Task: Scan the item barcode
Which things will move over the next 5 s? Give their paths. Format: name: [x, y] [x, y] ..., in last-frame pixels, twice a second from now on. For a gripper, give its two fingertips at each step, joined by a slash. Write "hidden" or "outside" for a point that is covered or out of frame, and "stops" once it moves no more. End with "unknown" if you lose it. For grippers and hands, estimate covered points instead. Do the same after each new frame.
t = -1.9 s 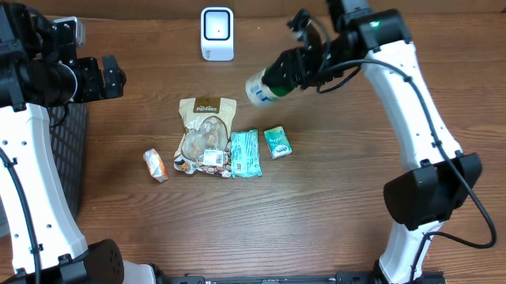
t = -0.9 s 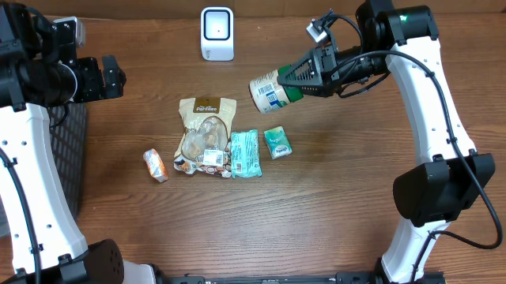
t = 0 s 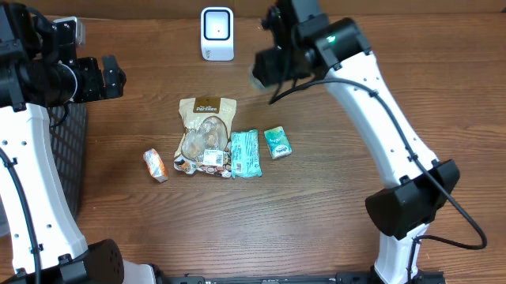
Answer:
white jar with green lid: [263, 74] hidden [221, 4] [218, 8] [229, 11] [260, 15] [339, 79] [365, 117] [369, 124] stops
robot's right gripper: [259, 72]/[281, 65] [226, 14]/[246, 0] [216, 21]/[224, 3] [219, 23]/[224, 5] [219, 25]/[227, 8] [249, 26]/[271, 13] [347, 78]/[370, 82] [360, 113]/[380, 119] [363, 116]/[384, 122] [361, 115]/[392, 123] [308, 102]/[320, 104]

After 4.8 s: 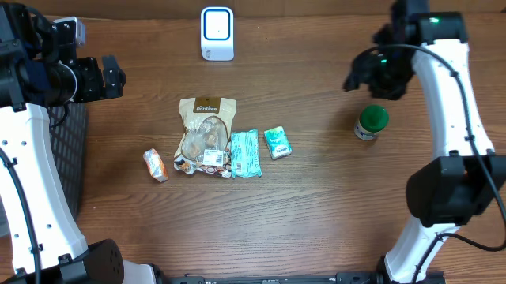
small teal tissue pack: [277, 143] [277, 143] [277, 143] [277, 143] [276, 140] [273, 133] [270, 125] [276, 140] [277, 147] [274, 148] [280, 143]
robot's right gripper: [340, 90]/[362, 95] [278, 131]/[284, 131] [273, 144]/[277, 143] [271, 149]/[278, 145] [275, 153]/[283, 149] [277, 155]/[277, 155] [271, 130]/[272, 130] [276, 148]/[282, 151] [298, 142]/[308, 144] [269, 141]/[269, 141] [272, 154]/[273, 154]

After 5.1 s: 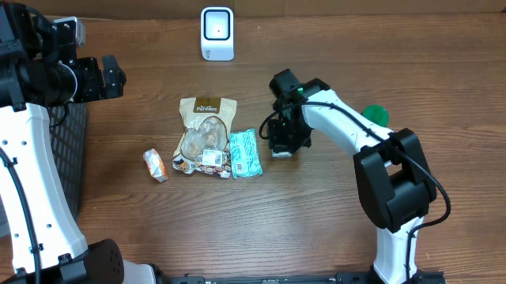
small teal tissue pack: [281, 142] [286, 140] [289, 139] [289, 139] [289, 139] [289, 139] [289, 139] [287, 139] [286, 139] [285, 139] [289, 103]
robot's right gripper: [276, 151]/[276, 152] [282, 136]/[284, 136] [308, 126]/[310, 126] [318, 124]/[321, 124] [312, 127]/[315, 128] [306, 127]/[313, 129] [297, 139]/[305, 142] [295, 150]/[301, 152] [292, 151]/[298, 153] [294, 146]/[294, 146] [295, 121]/[295, 121]

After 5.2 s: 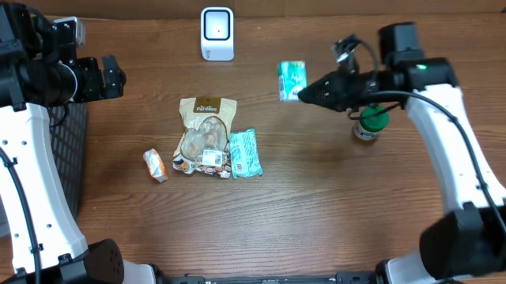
small teal tissue pack: [293, 80] [304, 77] [316, 74] [302, 54] [275, 25] [275, 27] hidden hidden hidden hidden hidden
robot's right gripper: [301, 97]/[301, 97] [324, 81]/[324, 81] [325, 88]/[325, 88] [305, 55]/[305, 55] [286, 46]/[286, 46] [286, 22]/[286, 22] [310, 2]/[310, 2] [309, 3]/[309, 3] [307, 0]/[307, 0] outside outside

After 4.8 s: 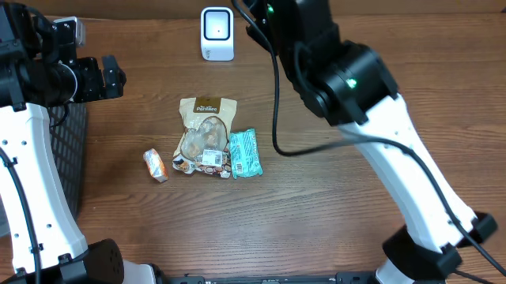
small teal tissue pack: hidden hidden [265, 2] hidden hidden [213, 14] [213, 13] [274, 8] [326, 45] [339, 88] [342, 101]
robot's right gripper: outside outside outside outside outside [234, 18]/[235, 17] [234, 25]/[234, 24] outside [337, 72]/[337, 72] [345, 99]/[345, 99] [346, 104]/[356, 106]

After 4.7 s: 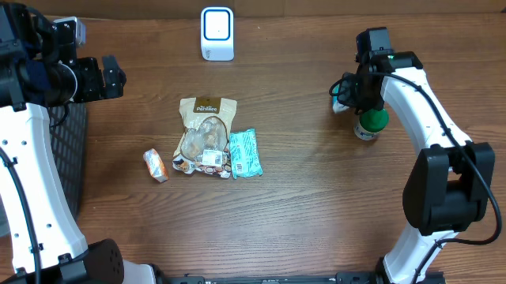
white jar with green lid: [371, 123] [371, 123] [371, 123] [371, 123] [371, 123] [374, 123] [383, 124] [386, 123] stops
small teal tissue pack: [342, 98] [342, 104] [342, 110] [342, 111] hidden hidden [346, 112] hidden hidden [356, 106] [356, 106]
robot's right gripper: [346, 101]/[350, 102] [344, 105]/[358, 108] [318, 94]/[322, 95] [312, 109]/[315, 110] [319, 108]/[322, 108] [329, 116]/[331, 116] [348, 119]/[348, 119] [319, 106]/[323, 107] [279, 136]/[282, 137] [243, 131]/[243, 131] [243, 143]/[243, 143]

